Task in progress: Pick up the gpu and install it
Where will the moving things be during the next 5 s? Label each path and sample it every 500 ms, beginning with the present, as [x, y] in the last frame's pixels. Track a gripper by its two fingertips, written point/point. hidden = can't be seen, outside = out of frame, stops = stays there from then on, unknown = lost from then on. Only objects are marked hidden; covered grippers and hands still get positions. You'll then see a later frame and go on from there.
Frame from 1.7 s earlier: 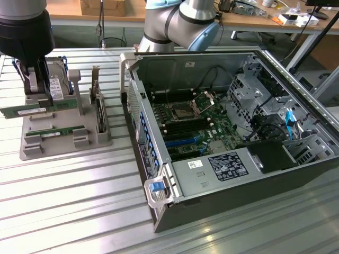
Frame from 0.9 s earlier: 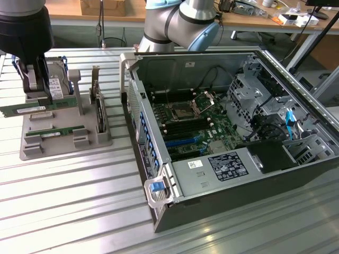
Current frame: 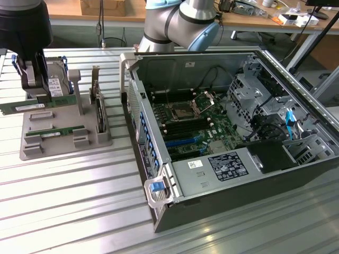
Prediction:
green RAM stick: [39, 105] [38, 104] [37, 102] [37, 101] [37, 100] [36, 99] [36, 98] [35, 96] [35, 95] [34, 94] [34, 93]
gripper: [45, 99]/[45, 100] [45, 98]/[45, 99] [44, 97]/[44, 98] [44, 96]/[44, 97] [44, 95]/[44, 96] [43, 94]/[43, 95] [42, 92]/[43, 93] [42, 91]/[42, 92] [42, 89]/[42, 90] stops

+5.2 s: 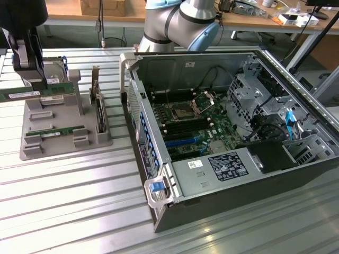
green RAM stick: [33, 92] [33, 91] [33, 89] [32, 88] [31, 87] [30, 85] [30, 83] [29, 81] [28, 79] [28, 78] [27, 76]
gripper: [41, 86]/[41, 87] [40, 85]/[40, 86] [40, 84]/[40, 85] [39, 82]/[39, 83] [39, 81]/[39, 82] [38, 79]/[38, 80] [37, 77]/[37, 78] [36, 75]/[36, 76] [36, 73]/[36, 74] [35, 71]/[35, 72] [34, 69]/[34, 70]

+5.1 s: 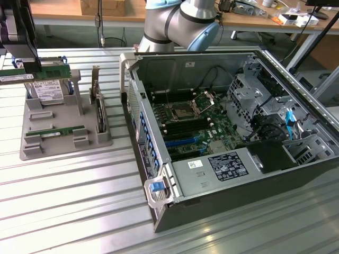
green RAM stick: [27, 75] [27, 75] [29, 75] [31, 75] [34, 75] [36, 75] [38, 75] [41, 75] [44, 74] [47, 74] [52, 74]
gripper: [34, 69]/[34, 70] [35, 69]/[35, 70] [36, 69]/[36, 70] [39, 69]/[39, 70] [42, 68]/[42, 69] [44, 68]/[44, 69] [46, 68]/[46, 69] [48, 68]/[48, 69] [52, 68]/[52, 69] [56, 68]/[56, 69] [61, 68]/[61, 69]

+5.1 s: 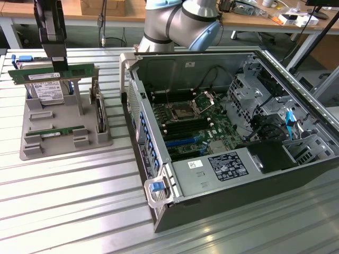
green RAM stick: [53, 74] [56, 74] [60, 74] [64, 74] [67, 73] [71, 73] [74, 73] [78, 73] [81, 72] [84, 72] [88, 72]
gripper: [62, 68]/[62, 69] [65, 67]/[65, 68] [69, 67]/[69, 68] [72, 67]/[73, 68] [76, 67]/[76, 68] [81, 67]/[81, 68] [84, 67]/[84, 68] [87, 67]/[87, 67] [89, 66]/[90, 67] [93, 66]/[93, 67] [96, 66]/[96, 67]

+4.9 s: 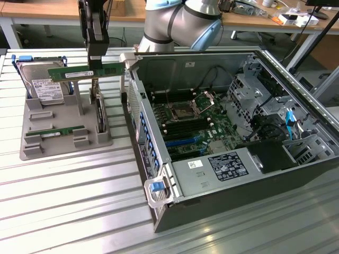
green RAM stick: [87, 72] [90, 72] [94, 72] [98, 71] [100, 71] [104, 71] [107, 71] [110, 71] [114, 71] [118, 70] [122, 70]
gripper: [95, 66]/[96, 67] [99, 66]/[99, 67] [101, 66]/[102, 67] [105, 66]/[105, 67] [108, 66]/[108, 67] [112, 65]/[112, 66] [114, 65]/[115, 66] [118, 65]/[118, 66] [121, 65]/[121, 66] [125, 65]/[126, 66] [129, 65]/[130, 66]

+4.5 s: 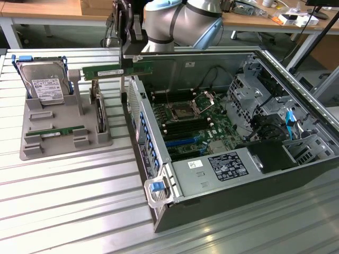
green RAM stick: [118, 70] [122, 70] [126, 70] [129, 70] [133, 70] [137, 70] [141, 69] [145, 69] [147, 69] [150, 69] [151, 69]
gripper: [125, 65]/[126, 66] [129, 65]/[130, 66] [133, 65]/[133, 65] [136, 64]/[137, 65] [140, 64]/[140, 65] [144, 64]/[145, 65] [148, 64]/[149, 65] [151, 64]/[151, 65] [154, 64]/[155, 65] [156, 64]/[157, 64] [159, 64]/[159, 64]

